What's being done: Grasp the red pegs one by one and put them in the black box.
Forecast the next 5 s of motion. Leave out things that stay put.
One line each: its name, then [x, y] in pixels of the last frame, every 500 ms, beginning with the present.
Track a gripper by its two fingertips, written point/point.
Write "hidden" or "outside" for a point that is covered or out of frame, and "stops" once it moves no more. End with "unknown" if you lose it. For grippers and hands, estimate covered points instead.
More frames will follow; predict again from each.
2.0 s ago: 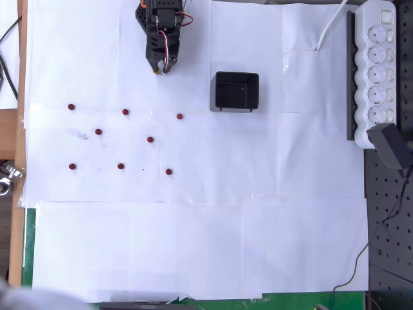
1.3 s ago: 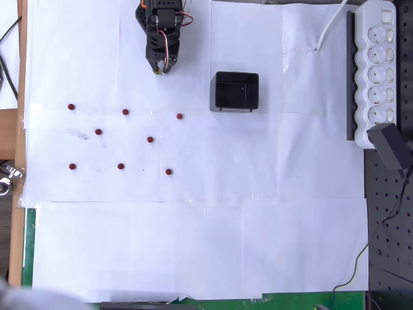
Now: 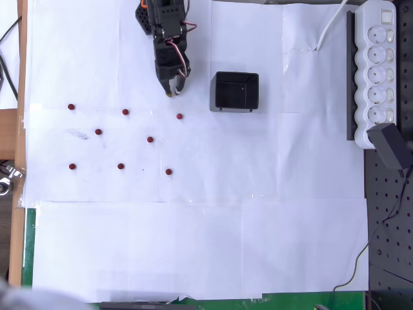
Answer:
red peg: [179, 116] [179, 116] [179, 116] [179, 116] [179, 116] [180, 116] [179, 115] [200, 101] [228, 92] [236, 92] [234, 90]
black robot gripper: [170, 96]/[177, 94] [171, 101]/[182, 98] [172, 106]/[187, 103] [174, 111]/[190, 108] [175, 116]/[190, 113] [176, 117]/[186, 115] [175, 116]/[184, 115] [195, 101]/[204, 100] [223, 92]/[233, 91] [230, 91]/[241, 91] [222, 98]/[250, 100]

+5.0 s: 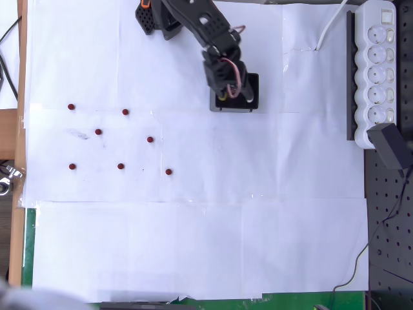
red peg: [125, 112] [125, 112] [125, 112] [125, 112] [125, 112] [127, 112] [127, 112] [130, 110] [159, 106] [193, 103] [228, 99]
black robot gripper: [222, 98]/[250, 100] [162, 104]/[188, 107] [134, 105]/[157, 110] [125, 104]/[147, 111] [123, 108]/[143, 117] [122, 111]/[139, 118] [123, 111]/[132, 115] [126, 108]/[135, 112] [155, 104]/[164, 107] [190, 100]/[200, 102] [225, 96]/[236, 97]

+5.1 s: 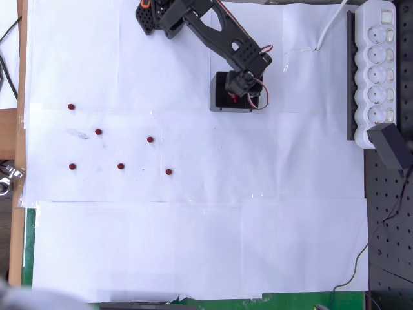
red peg: [71, 107] [71, 107] [71, 107] [71, 107] [71, 107] [71, 107] hidden hidden hidden [244, 87] [245, 97]
black robot gripper: [232, 95]/[243, 96] [169, 91]/[187, 95] [118, 91]/[137, 99] [84, 96]/[96, 109] [73, 99]/[83, 111] [69, 101]/[77, 111] [84, 96]/[92, 104] [112, 87]/[121, 91] [152, 80]/[161, 82] [238, 87]/[249, 88] [233, 95]/[256, 99]

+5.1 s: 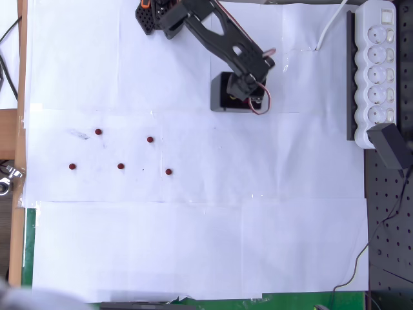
red peg: [150, 139] [150, 139] [150, 139] [150, 139] [150, 139] [150, 139] [149, 139] [146, 139] [172, 116] [212, 95] [233, 92]
black robot gripper: [232, 97]/[257, 101] [196, 101]/[221, 106] [154, 119]/[174, 121] [150, 125]/[168, 129] [144, 132]/[163, 136] [141, 138]/[159, 142] [141, 139]/[158, 142] [141, 138]/[150, 140] [167, 116]/[177, 117] [207, 93]/[218, 94] [228, 89]/[239, 90]

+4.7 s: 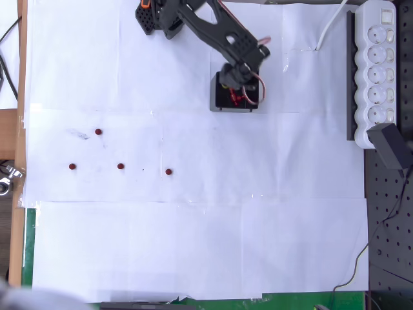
red peg: [98, 132] [98, 132] [98, 132] [98, 132] [98, 132] [98, 132] [98, 132] [106, 128] [155, 115] [203, 102] [232, 94]
black robot gripper: [225, 86]/[236, 87] [229, 90]/[241, 92] [212, 95]/[234, 99] [139, 102]/[158, 108] [106, 112]/[121, 121] [96, 125]/[110, 135] [93, 129]/[106, 139] [103, 126]/[110, 132] [150, 113]/[160, 116] [198, 99]/[209, 101] [218, 97]/[231, 98]

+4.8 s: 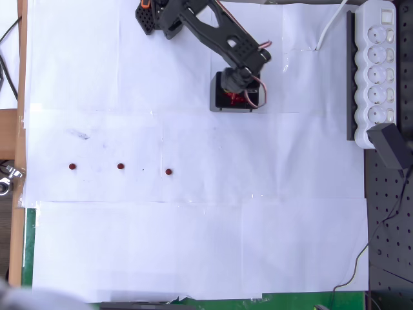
red peg: [168, 172] [168, 172] [168, 172] [168, 172] [168, 172] [168, 172] [168, 172] [168, 172] [166, 166] [162, 160] [211, 102]
black robot gripper: [227, 90]/[238, 92] [204, 107]/[220, 108] [181, 123]/[202, 125] [162, 138]/[186, 141] [158, 152]/[181, 153] [159, 160]/[181, 160] [160, 169]/[182, 168] [163, 172]/[183, 171] [161, 166]/[176, 166] [157, 159]/[167, 160] [206, 101]/[216, 102]

